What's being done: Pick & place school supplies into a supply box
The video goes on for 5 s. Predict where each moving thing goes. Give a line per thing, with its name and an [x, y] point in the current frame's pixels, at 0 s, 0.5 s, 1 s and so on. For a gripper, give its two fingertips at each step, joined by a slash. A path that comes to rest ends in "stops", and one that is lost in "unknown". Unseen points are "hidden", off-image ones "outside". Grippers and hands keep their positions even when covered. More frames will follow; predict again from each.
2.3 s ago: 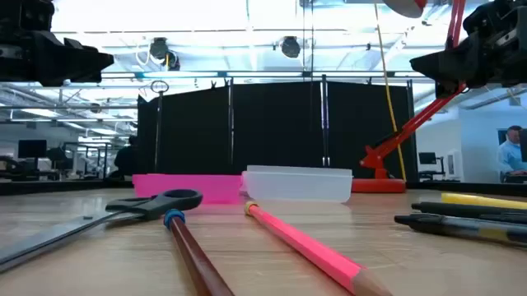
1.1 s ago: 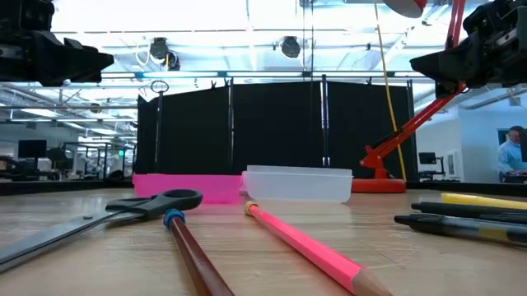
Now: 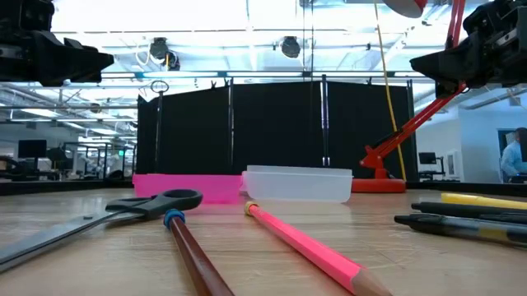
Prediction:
robot's left gripper: [113, 59]/[109, 58] [113, 59]/[109, 58] [113, 59]/[109, 58] [112, 58]/[108, 58] [113, 39]/[109, 37] [115, 47]/[112, 44] [115, 41]/[114, 40] [118, 40]/[118, 40] [119, 42]/[117, 41] [126, 49]/[124, 48] [129, 55]/[128, 54]
robot's right gripper: [413, 78]/[413, 78] [413, 78]/[413, 78] [413, 78]/[413, 78] [413, 78]/[413, 78] [413, 74]/[413, 74] [410, 65]/[410, 65] [384, 38]/[384, 38] [412, 48]/[412, 48] outside outside outside

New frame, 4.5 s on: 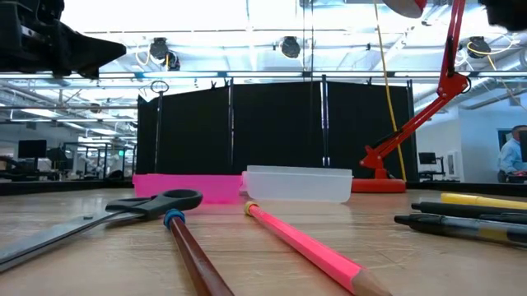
pink pen: hidden hidden hidden hidden [403, 85] [339, 114] [288, 152] [280, 171] hidden hidden hidden
yellow pen: [491, 202] [491, 202] [492, 203] [481, 203] [466, 202] stops
robot's left gripper: [126, 49]/[124, 48] [129, 55]/[128, 54] [129, 55]/[128, 54] [129, 60]/[128, 58] [129, 63]/[127, 61] [130, 64]/[128, 62] [130, 64]/[128, 62] [130, 64]/[128, 62] [130, 64]/[128, 62] [131, 68]/[130, 66] [131, 67]/[130, 66]
robot's right gripper: outside outside outside outside [467, 97]/[470, 100] [298, 101]/[299, 103] [278, 166]/[280, 168] [282, 185]/[284, 187] [277, 180]/[286, 187] [292, 56]/[296, 63] [357, 32]/[357, 32]

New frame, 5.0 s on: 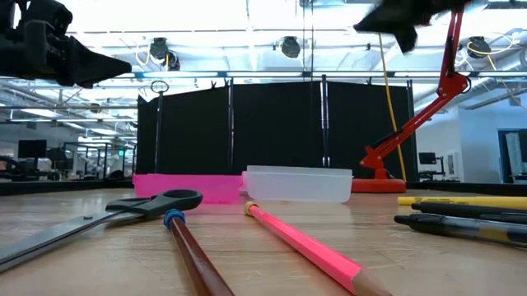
yellow pen: [464, 201] [464, 201] [464, 201] [464, 201] [464, 201] [464, 201] [464, 201] [464, 201] [464, 201] [457, 174] [387, 116]
robot's left gripper: [131, 67]/[130, 66] [132, 76]/[131, 75] [132, 69]/[131, 69] [132, 76]/[131, 76] stops
robot's right gripper: [357, 32]/[357, 32] [376, 81]/[376, 81] [388, 101]/[388, 101] [375, 31]/[375, 31] [374, 90]/[374, 90] [406, 144]/[402, 145] [414, 158]/[409, 155] [463, 220]/[453, 209] [486, 237]/[483, 235] [465, 197]/[463, 196] [370, 117]/[369, 116]

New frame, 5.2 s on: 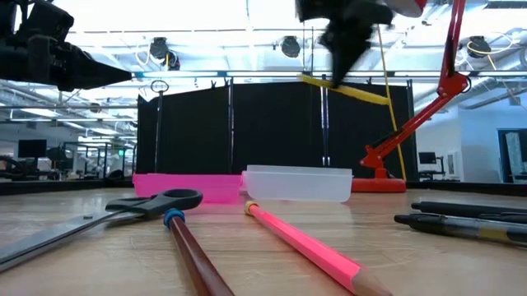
yellow pen: [344, 90] [288, 110] [276, 151] hidden hidden hidden hidden hidden hidden hidden hidden
robot's left gripper: [132, 76]/[131, 76] [131, 83]/[130, 83] stops
robot's right gripper: [325, 90]/[324, 90] [284, 116]/[283, 115] [278, 157]/[275, 157] [291, 191]/[289, 191] [282, 189]/[279, 188] [276, 184]/[273, 183] [268, 186]/[263, 184] [268, 170]/[254, 163] [277, 91]/[276, 89] [346, 69]/[346, 69] [380, 51]/[380, 51]

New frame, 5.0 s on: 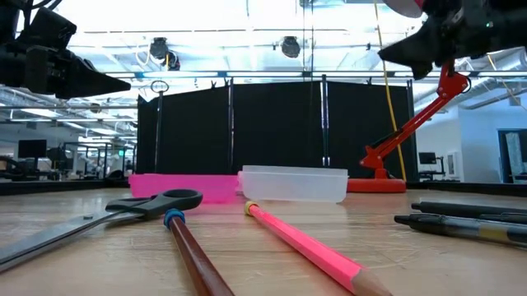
black-handled scissors: [99, 220] [99, 220] [99, 220] [99, 220] [99, 220] [99, 220] [99, 220] [98, 220] [97, 217] [95, 215] [97, 192]
robot's left gripper: [131, 86]/[130, 86] [131, 86]/[130, 86] [131, 83]/[131, 82] [145, 79]/[145, 79] [192, 42]/[192, 42] [176, 131]/[180, 130] [172, 178]/[211, 167] [146, 182]/[178, 178] [157, 182]/[185, 179] [139, 229]/[167, 232] [150, 227]/[160, 229]
robot's right gripper: [380, 51]/[380, 51] [390, 64]/[390, 64] [392, 67]/[392, 67] [392, 64]/[392, 64] [395, 40]/[395, 40] [392, 69]/[392, 69] [392, 74]/[392, 74] [392, 72]/[392, 72] [392, 68]/[392, 68] stops

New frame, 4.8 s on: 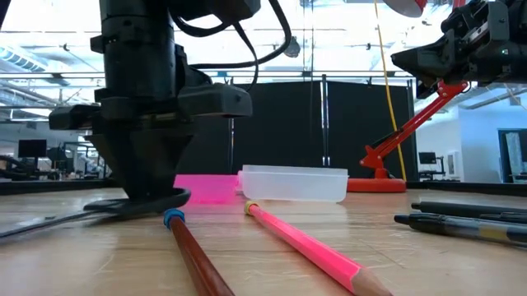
black-handled scissors: [94, 213] [103, 162] [170, 144] [251, 134] [285, 140] [288, 158] hidden hidden hidden hidden hidden
robot's left gripper: [149, 229]/[161, 231] [166, 182]/[175, 181] [247, 107]/[255, 102] [277, 122]/[282, 118] [293, 149]/[299, 146] [288, 166]/[294, 165] [278, 180]/[284, 179] [272, 179]/[293, 174] [232, 82]/[245, 79] [200, 58]/[200, 58] [161, 36]/[161, 36]
robot's right gripper: [392, 63]/[392, 63] [392, 68]/[392, 68] [392, 68]/[392, 68] [392, 68]/[392, 68] [392, 67]/[392, 67] [392, 70]/[392, 70] [392, 70]/[392, 70] [392, 70]/[392, 70] [392, 78]/[392, 78] [392, 76]/[392, 76] [393, 46]/[393, 46]

